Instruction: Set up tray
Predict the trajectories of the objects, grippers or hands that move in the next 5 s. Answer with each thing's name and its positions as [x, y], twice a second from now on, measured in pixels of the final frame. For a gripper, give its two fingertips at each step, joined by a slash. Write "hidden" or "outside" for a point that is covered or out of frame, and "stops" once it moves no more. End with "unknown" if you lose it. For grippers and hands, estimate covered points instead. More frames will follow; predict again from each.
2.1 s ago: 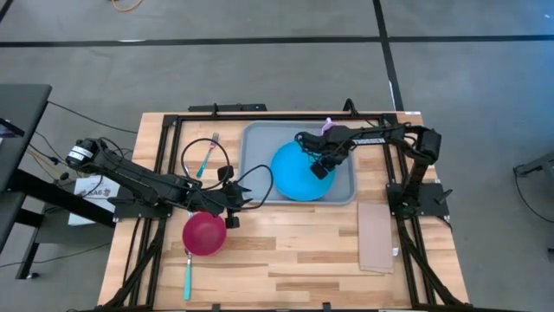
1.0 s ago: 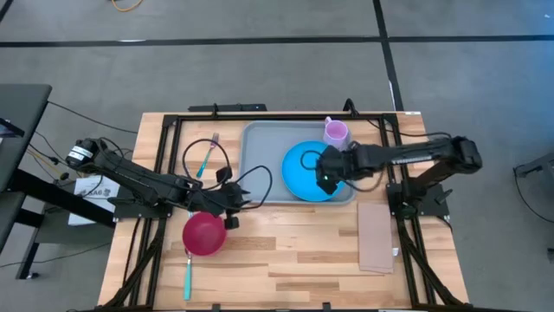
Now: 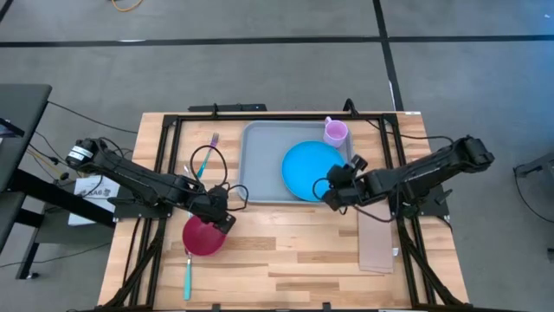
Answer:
magenta bowl: [204, 234] [206, 233] [208, 232] [209, 231] [209, 231] [207, 231] [232, 217] [266, 195] [300, 170] [309, 166] [314, 165]
robot's left gripper: [224, 222]/[228, 225] [221, 226]/[226, 228] [223, 232]/[227, 236] [223, 233]/[227, 237] [227, 234]/[231, 238] [225, 240]/[229, 245] [238, 237]/[238, 237] [274, 199]/[274, 199] [301, 183]/[301, 183] [302, 181]/[302, 181] [304, 174]/[302, 179]
robot's right gripper: [330, 176]/[334, 170] [327, 175]/[332, 170] [325, 183]/[330, 177] [325, 182]/[330, 176] [325, 178]/[330, 173] [325, 179]/[330, 173] [325, 179]/[330, 173] [329, 182]/[333, 176] [346, 202]/[350, 196] [345, 206]/[350, 200] [344, 207]/[348, 201]

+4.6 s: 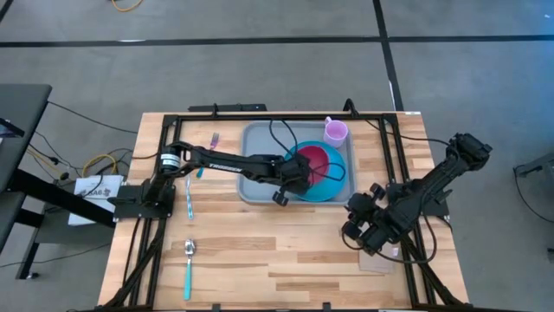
pink folded napkin: [376, 237] [376, 237] [376, 237] [375, 237] [369, 233] [350, 238] [337, 239] [329, 236] [325, 236] [315, 240] [309, 245]
robot's left gripper: [302, 182]/[302, 183] [305, 171]/[302, 177] [300, 182]/[297, 188] [286, 183]/[284, 190] [266, 178]/[265, 186] [259, 180]/[259, 189] [257, 191]/[258, 200] [251, 198]/[252, 206] stops
robot's right gripper: [345, 207]/[349, 200] [344, 207]/[348, 201] [351, 219]/[356, 214] [372, 225]/[378, 222] [354, 229]/[358, 224] [337, 232]/[340, 227] [316, 228]/[317, 223] [284, 237]/[282, 230] [317, 238]/[317, 231] [312, 243]/[311, 236] [291, 241]/[290, 235]

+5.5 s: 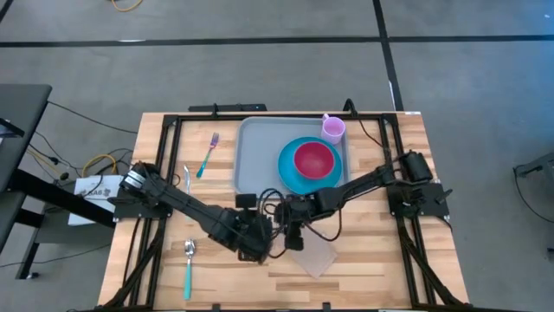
pink folded napkin: [302, 244] [302, 244] [302, 244] [302, 244] [302, 244] [302, 244] [302, 244] [299, 246] [267, 215] [258, 185] [255, 163]
robot's left gripper: [257, 218]/[258, 226] [260, 226]/[260, 231] [254, 219]/[255, 224] [266, 221]/[266, 225] [269, 222]/[271, 228] [271, 222]/[274, 228] [274, 226]/[277, 231] [273, 233]/[273, 233] [252, 198]/[252, 198] [250, 158]/[250, 158] [250, 141]/[250, 141]
robot's right gripper: [281, 234]/[281, 227] [316, 213]/[319, 206] [338, 211]/[343, 204] [335, 204]/[340, 198] stops

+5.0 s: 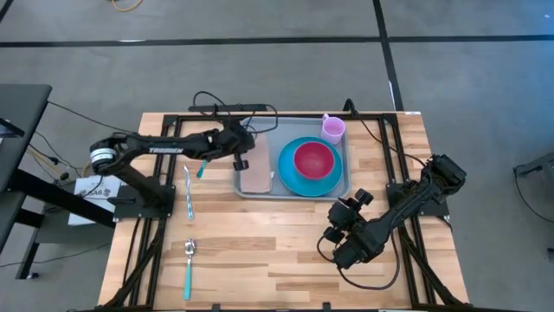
robot's left gripper: [250, 141]/[250, 141] [251, 132]/[252, 134] [245, 123]/[248, 129] [255, 152]/[256, 155] [261, 151]/[261, 151] [267, 152]/[267, 152] [259, 145]/[260, 146] [214, 153]/[217, 158] [212, 148]/[216, 151] stops

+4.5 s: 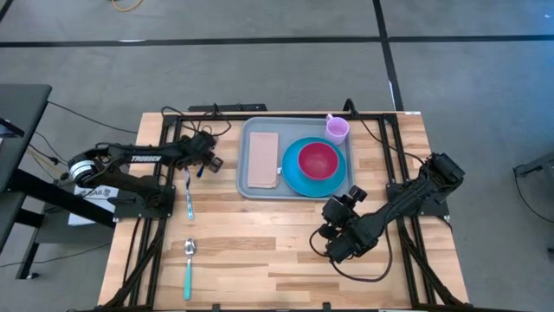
teal-handled fork: [208, 155] [208, 155] [208, 155] [208, 155] [217, 156] [229, 157] [249, 157] [259, 155] stops
robot's left gripper: [208, 151]/[211, 153] [208, 148]/[212, 151] [209, 148]/[212, 150] [210, 150]/[211, 151] [210, 149]/[211, 150] [230, 144]/[230, 144] [251, 145]/[251, 145] [271, 148]/[271, 148] [263, 150]/[263, 150] stops
robot's right gripper: [329, 203]/[333, 196] [327, 204]/[331, 198] [325, 206]/[329, 200] [324, 207]/[328, 200] [324, 207]/[328, 200] [324, 207]/[328, 200] [323, 206]/[328, 200] [323, 202]/[327, 196] [320, 191]/[324, 185] stops

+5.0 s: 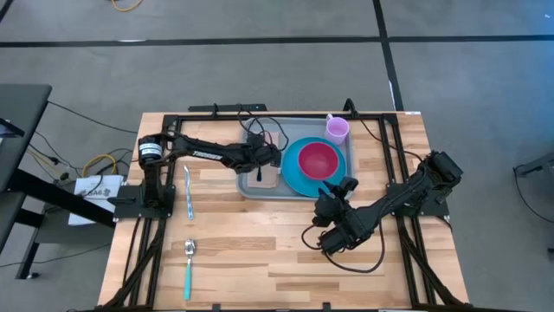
robot's left gripper: [261, 149]/[265, 150] [227, 141]/[231, 144] [197, 174]/[201, 175] [193, 194]/[197, 194] [190, 193]/[194, 192] [192, 189]/[197, 189] [184, 191]/[189, 191] [185, 192]/[189, 192] [183, 194]/[187, 193] [191, 195]/[195, 195] [191, 193]/[194, 192]
robot's right gripper: [319, 188]/[324, 182] [319, 189]/[323, 182] [317, 189]/[321, 183] [317, 189]/[321, 183] [309, 182]/[313, 175] [302, 175]/[306, 169] stops

